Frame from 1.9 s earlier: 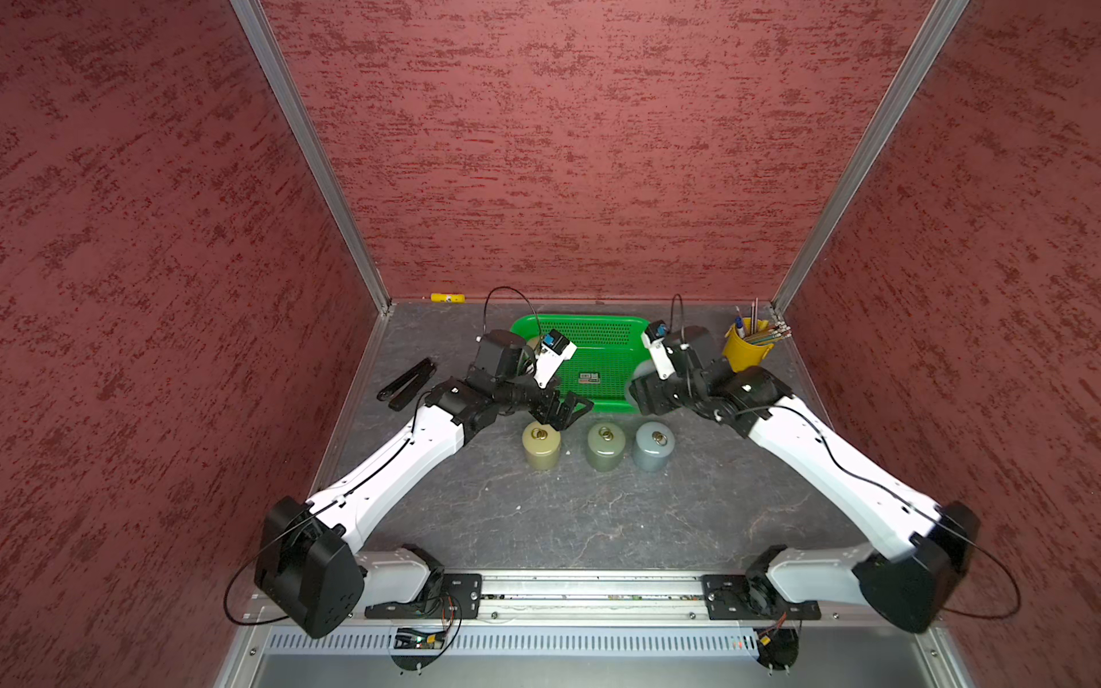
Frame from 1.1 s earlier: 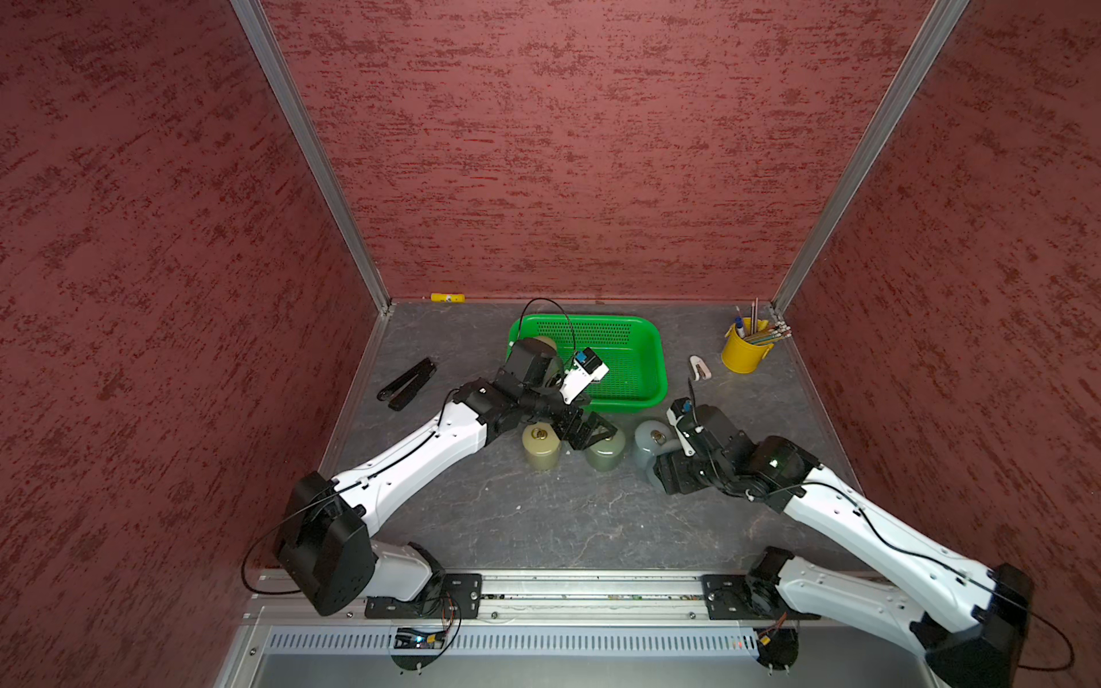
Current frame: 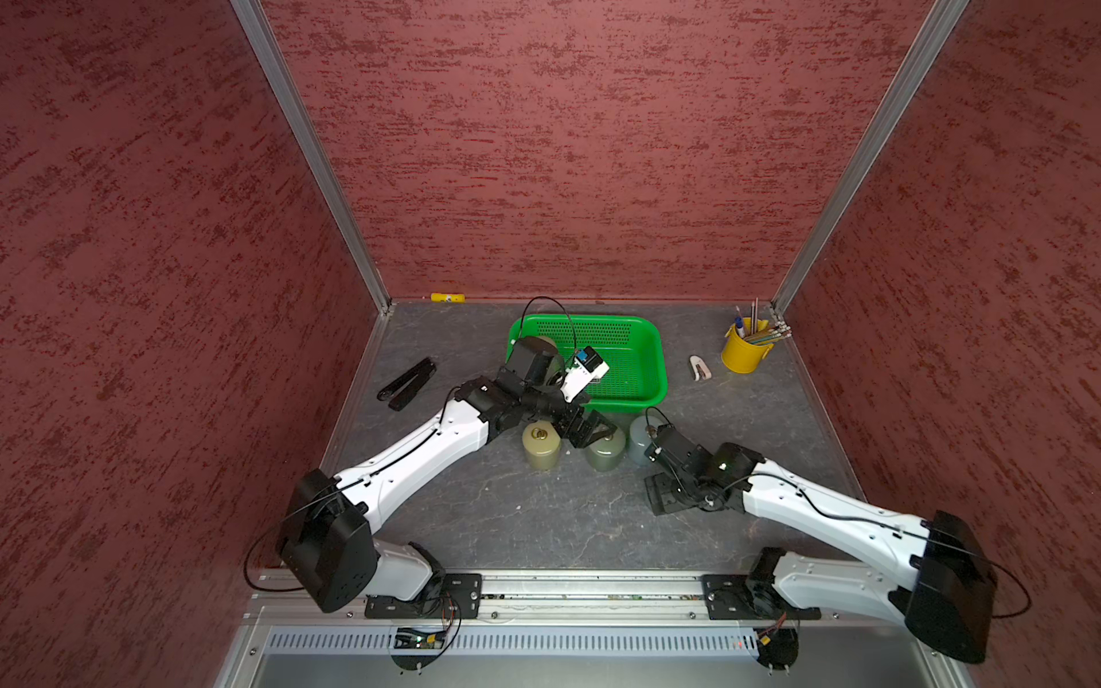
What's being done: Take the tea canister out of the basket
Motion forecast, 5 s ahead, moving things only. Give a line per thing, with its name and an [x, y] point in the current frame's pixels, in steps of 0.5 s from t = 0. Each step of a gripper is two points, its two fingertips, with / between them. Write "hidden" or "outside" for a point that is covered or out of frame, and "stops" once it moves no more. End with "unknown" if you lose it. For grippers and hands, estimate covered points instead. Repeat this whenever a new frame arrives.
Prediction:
green tea canister: hidden hidden hidden [538, 378] [538, 378] [538, 378] [538, 378] [538, 378] [547, 377] [564, 374] [595, 404]
robot's left gripper: [590, 400]/[614, 430] [589, 400]/[613, 430] [586, 397]/[612, 427] [545, 369]/[580, 381] [527, 366]/[566, 373] [523, 368]/[561, 375] [521, 373]/[558, 380] [524, 381]/[556, 388] [531, 382]/[562, 390] [548, 372]/[580, 385] [582, 393]/[609, 418]
robot's right gripper: [650, 498]/[687, 488] [644, 493]/[681, 483] [639, 479]/[683, 468] [631, 438]/[671, 427] [628, 417]/[671, 407] [628, 412]/[671, 403] [627, 412]/[670, 404] [626, 414]/[669, 406] [626, 413]/[667, 406] [630, 411]/[669, 405] [643, 401]/[683, 398]

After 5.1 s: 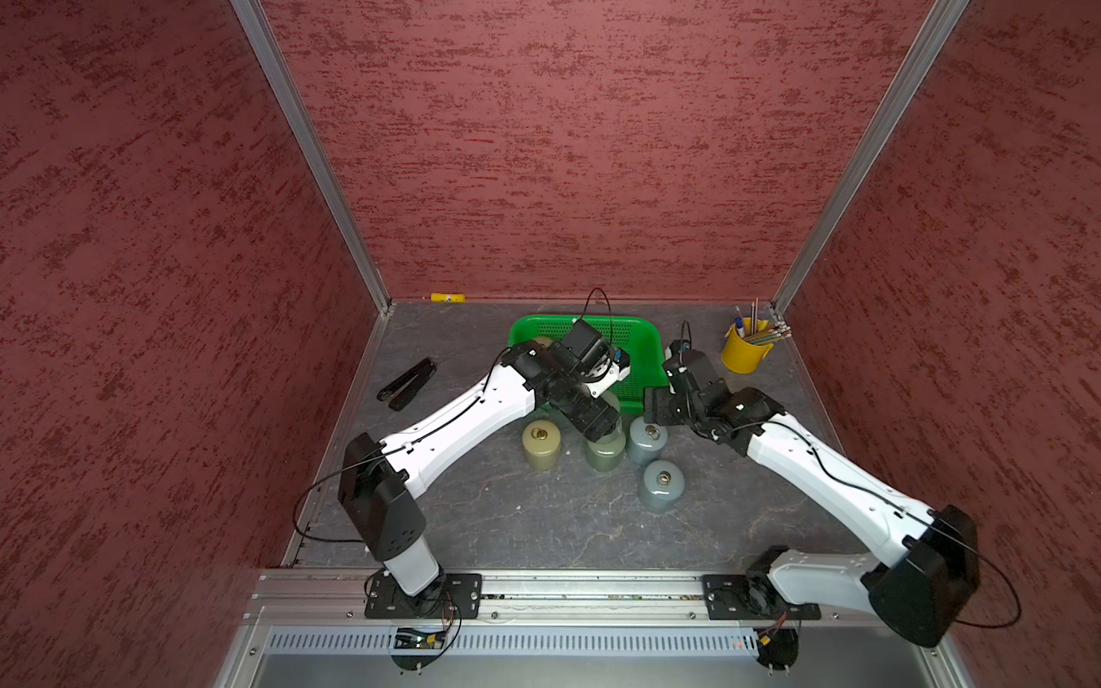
green tea canister: [602, 411] [608, 455] [614, 484] stops
robot's left gripper: [584, 401]/[610, 429] [596, 459]/[615, 496] [602, 471]/[622, 507] [599, 467]/[620, 500] [599, 463]/[620, 495] [600, 458]/[626, 496] [604, 434]/[632, 472] [547, 346]/[584, 362] [530, 327]/[564, 345] [524, 339]/[556, 354] [524, 342]/[556, 357]

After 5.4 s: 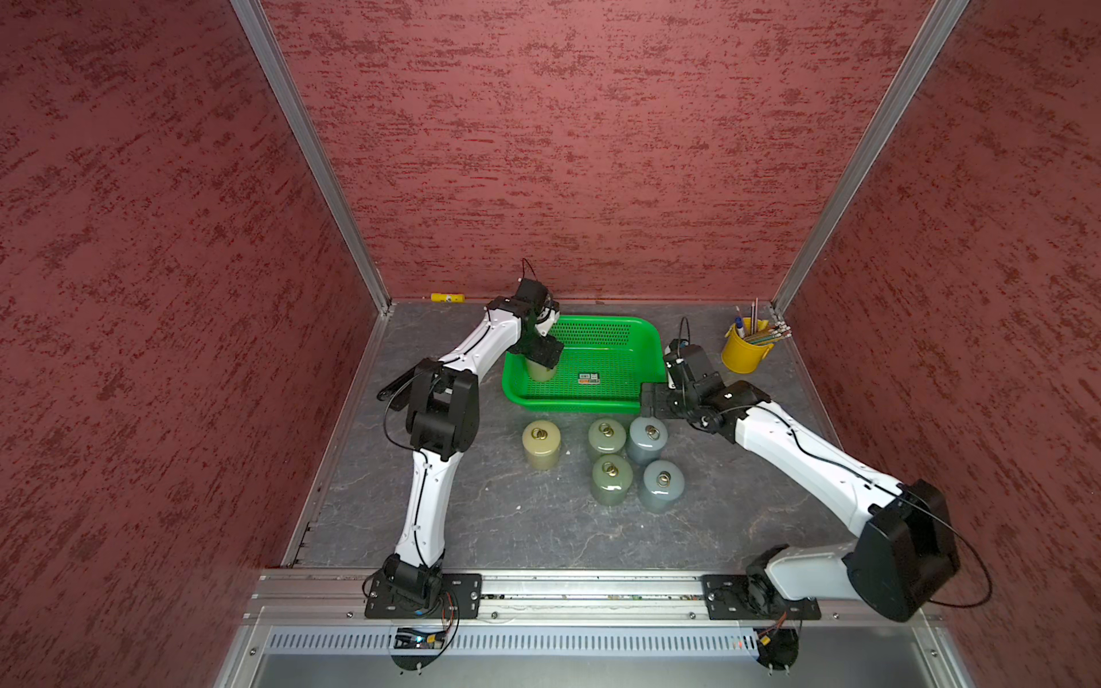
beige tea canister: [540, 358] [545, 365] [558, 382] [577, 405] [569, 451] [563, 475] stops
robot's left gripper: [527, 349]/[555, 362] [530, 351]/[556, 363] [541, 353]/[569, 368] [574, 368]/[601, 394] [554, 431]/[580, 462] [545, 457]/[571, 487] [541, 464]/[568, 492] [544, 465]/[572, 491] [546, 460]/[579, 491] [566, 444]/[599, 477] [509, 365]/[550, 374]
robot's right gripper: [641, 397]/[683, 397] [641, 398]/[683, 398] [640, 396]/[682, 397] [638, 394]/[680, 394] [636, 392]/[678, 392] [637, 391]/[679, 391] [638, 392]/[680, 393] [639, 393]/[681, 393] [639, 393]/[681, 393] [639, 392]/[682, 392] [656, 376]/[700, 377]

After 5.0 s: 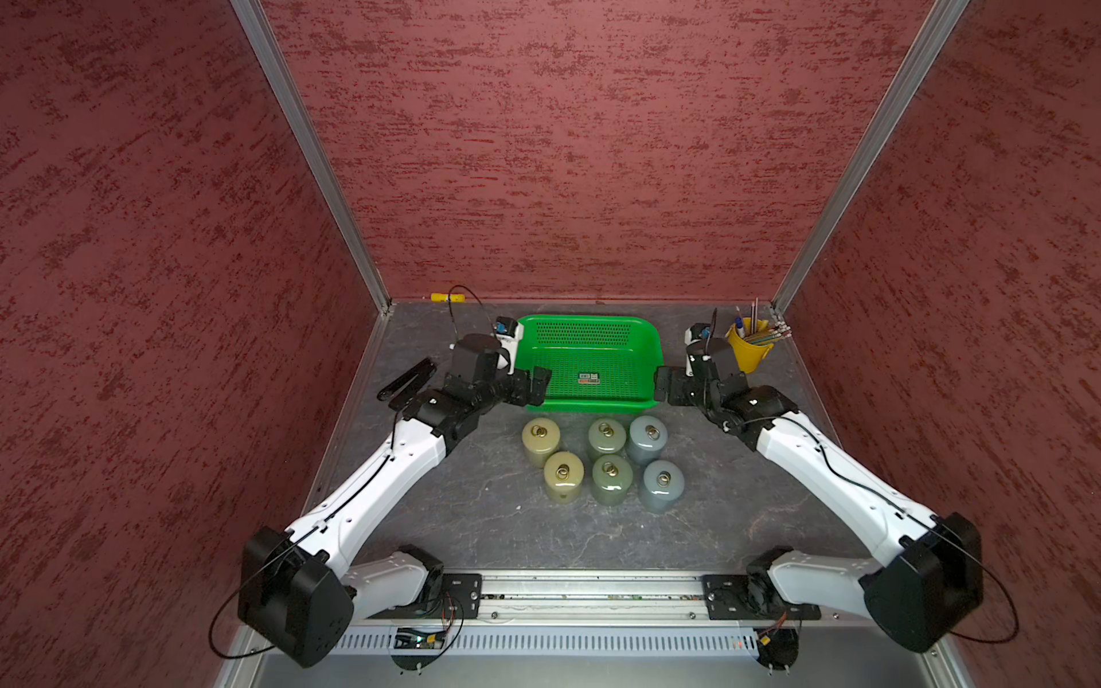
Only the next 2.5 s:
robot's left gripper: [509, 365]/[550, 374] [420, 377]/[459, 364] [415, 385]/[455, 375] [426, 383]/[465, 379] stops
robot's right gripper: [656, 376]/[700, 377] [709, 363]/[754, 372] [719, 383]/[762, 393] [716, 377]/[758, 387] [707, 383]/[749, 389] [706, 382]/[748, 387]

